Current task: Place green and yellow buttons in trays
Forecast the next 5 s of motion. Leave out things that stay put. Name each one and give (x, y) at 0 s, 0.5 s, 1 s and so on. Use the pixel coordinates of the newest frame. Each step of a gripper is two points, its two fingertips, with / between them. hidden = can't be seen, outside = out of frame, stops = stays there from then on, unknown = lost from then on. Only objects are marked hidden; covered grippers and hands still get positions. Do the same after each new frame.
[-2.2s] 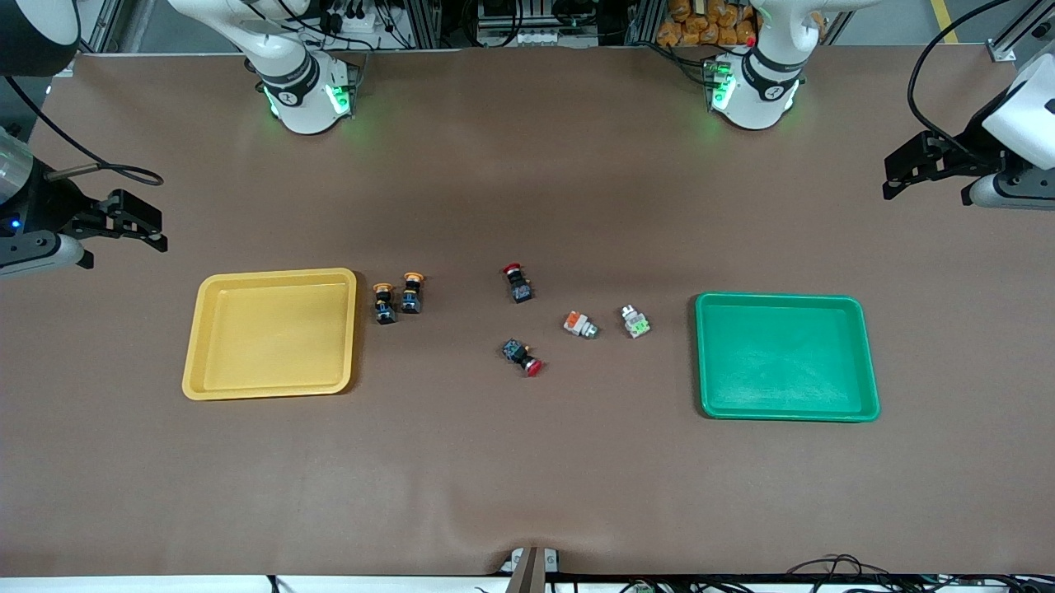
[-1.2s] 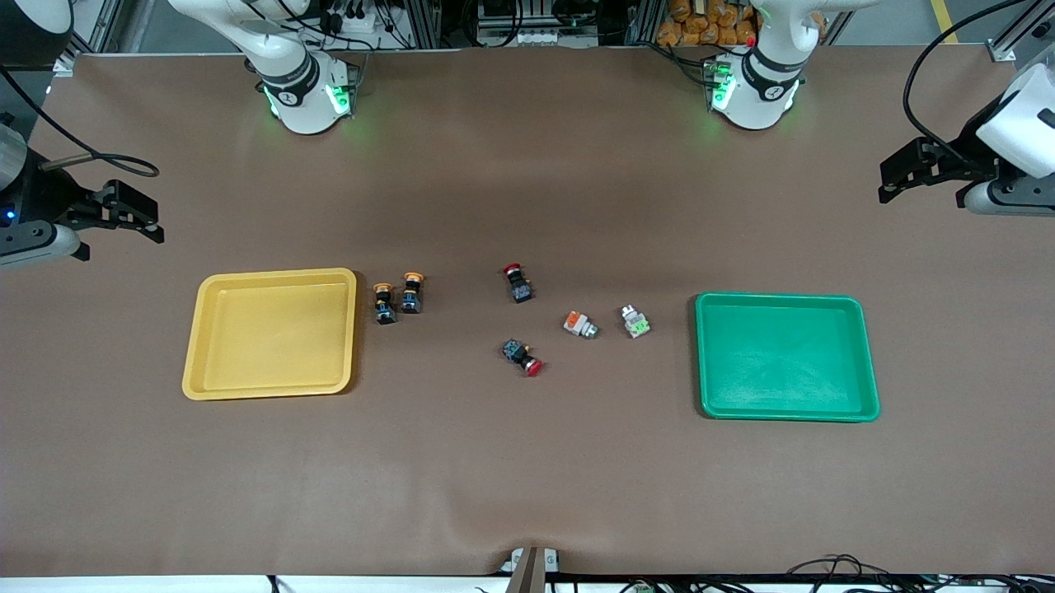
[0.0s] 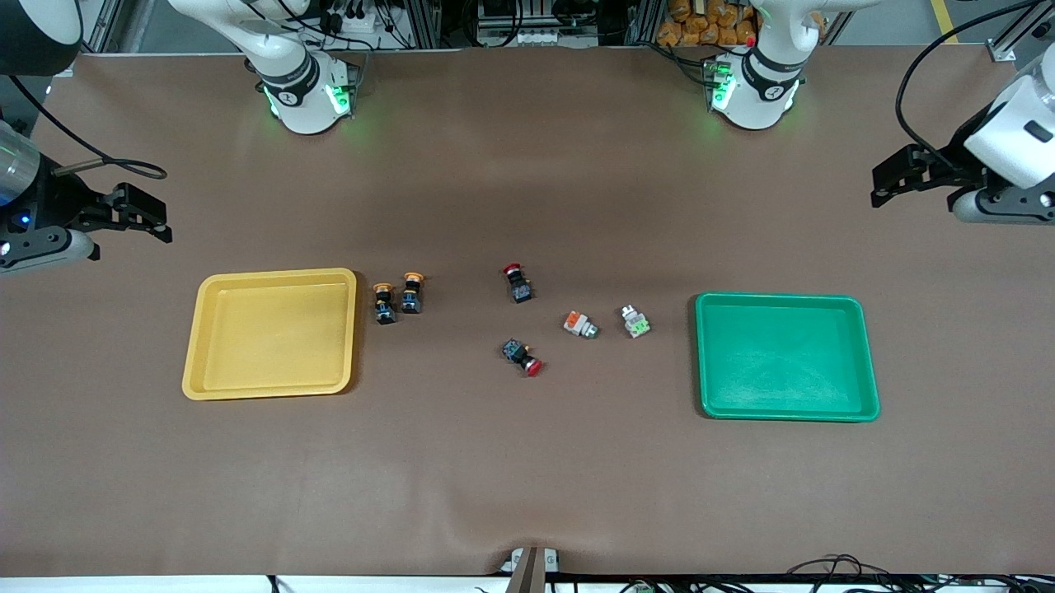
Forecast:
white and green button: (635, 321) (635, 321) (635, 321) (635, 321) (635, 321) (635, 321) hidden hidden (686, 348) (771, 359) (817, 356)
robot's left gripper: (874, 205)/(944, 207) (772, 219)/(834, 217) (679, 257)/(734, 251) (659, 297)/(706, 284) (632, 324)/(672, 305) (623, 335)/(658, 311) (626, 332)/(645, 320) (634, 342)/(650, 331) (682, 368)/(698, 353) (776, 380)/(790, 363) (815, 366)/(830, 349)
robot's right gripper: (103, 253)/(169, 237) (103, 254)/(169, 238) (145, 250)/(209, 238) (300, 247)/(358, 240) (355, 305)/(404, 299) (367, 309)/(413, 304) (387, 306)/(431, 302) (387, 302)/(429, 299) (394, 296)/(436, 292) (399, 299)/(441, 294) (401, 305)/(439, 300)

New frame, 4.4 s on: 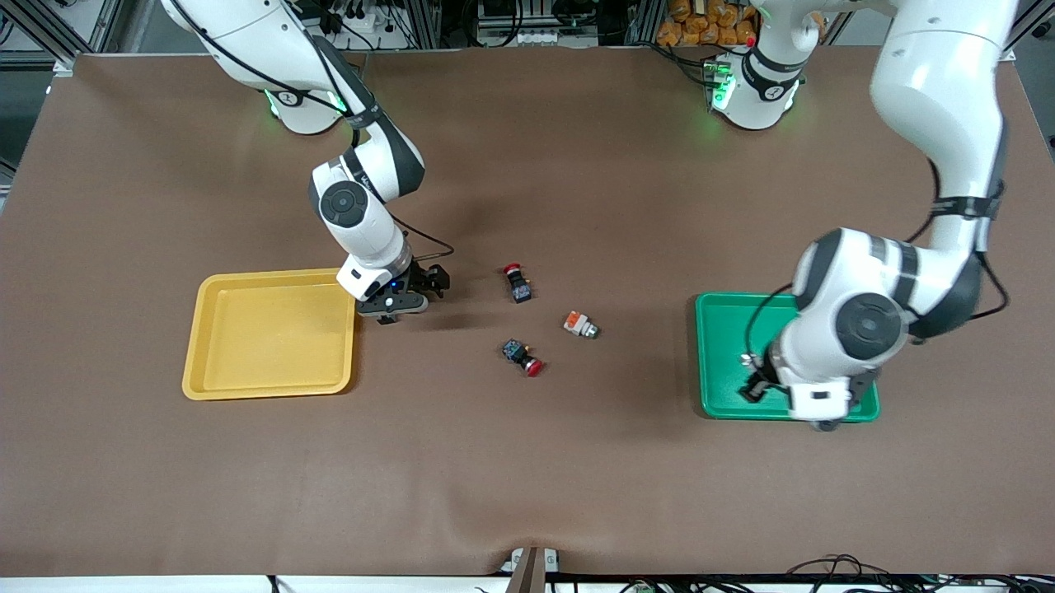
yellow-capped black button: (412, 293) (412, 293) (407, 288) (401, 283) (339, 276) (302, 296) (279, 319) (284, 325) (289, 328) hidden (290, 328)
white and green button: (755, 361) (817, 355) (815, 360) (813, 366) hidden (813, 367) stops
robot's left gripper: (754, 382)/(769, 365) (814, 368)/(828, 351) (809, 373)/(837, 340) (807, 376)/(839, 338) (790, 375)/(824, 339) (686, 358)/(720, 321) (594, 339)/(623, 303) (571, 337)/(593, 301) (573, 338)/(594, 303) (573, 338)/(592, 307) (575, 335)/(584, 320)
robot's right gripper: (398, 298)/(439, 294) (400, 304)/(441, 299) (414, 305)/(430, 303) (402, 296)/(417, 294) (333, 292)/(349, 288) (284, 314)/(300, 308) (280, 334)/(294, 328) (278, 340)/(302, 330) (268, 333)/(305, 316) (295, 310)/(335, 297) (356, 305)/(395, 295)

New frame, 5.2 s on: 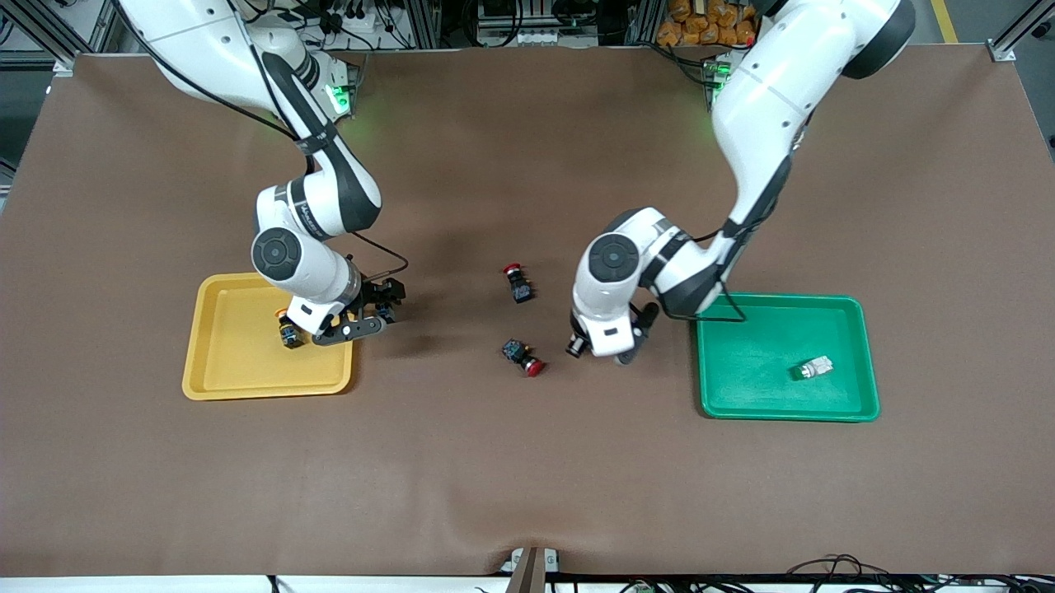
yellow-capped black button: (384, 303) (384, 303) (383, 302) (382, 300) (375, 297) (313, 288) (308, 302) (318, 315) (325, 323) stops
robot's left gripper: (582, 350)/(591, 334) (692, 385)/(701, 365) (776, 368)/(789, 351) (755, 368)/(783, 340) (771, 369)/(814, 343) (802, 335)/(858, 320) (835, 291)/(900, 280) (872, 241)/(938, 229) (860, 223)/(927, 225) (892, 200)/(966, 204) (876, 218)/(946, 223)
robot's right gripper: (358, 310)/(397, 300) (363, 315)/(401, 306) (373, 315)/(406, 307) (390, 311)/(405, 307) (377, 300)/(392, 297) (303, 297)/(318, 292) (311, 317)/(326, 312) (317, 331)/(332, 326) (316, 335)/(335, 328) (303, 336)/(343, 321) (247, 300)/(294, 282)

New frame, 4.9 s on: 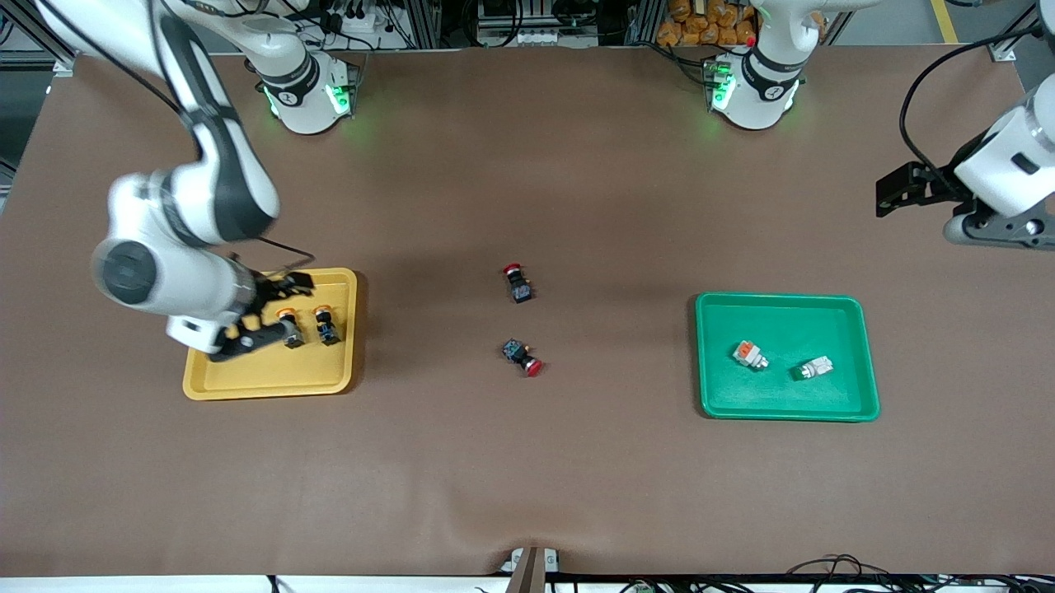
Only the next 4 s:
robot's left gripper: (880, 214)/(951, 219) (876, 221)/(946, 225) (862, 220)/(932, 223) (846, 218)/(916, 221) (863, 221)/(935, 224) (864, 221)/(936, 225) (864, 221)/(936, 225) (865, 221)/(936, 224) (880, 224)/(948, 223)
robot's right gripper: (262, 308)/(308, 291) (213, 293)/(264, 273) (135, 276)/(190, 254) (129, 262)/(187, 242) (109, 236)/(171, 226) (106, 238)/(169, 230) (107, 242)/(170, 234) (107, 234)/(170, 226) (108, 233)/(171, 225)

